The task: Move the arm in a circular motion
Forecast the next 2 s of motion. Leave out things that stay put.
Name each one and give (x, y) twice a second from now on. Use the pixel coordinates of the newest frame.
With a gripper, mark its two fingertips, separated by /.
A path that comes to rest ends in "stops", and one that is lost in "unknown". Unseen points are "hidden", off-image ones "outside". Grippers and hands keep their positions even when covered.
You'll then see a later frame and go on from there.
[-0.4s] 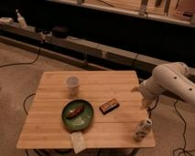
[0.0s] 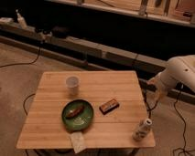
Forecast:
robot's right gripper: (156, 100)/(150, 83) (162, 86)/(158, 70) (136, 79)/(131, 64) (109, 85)/(102, 69) (111, 105)/(101, 90)

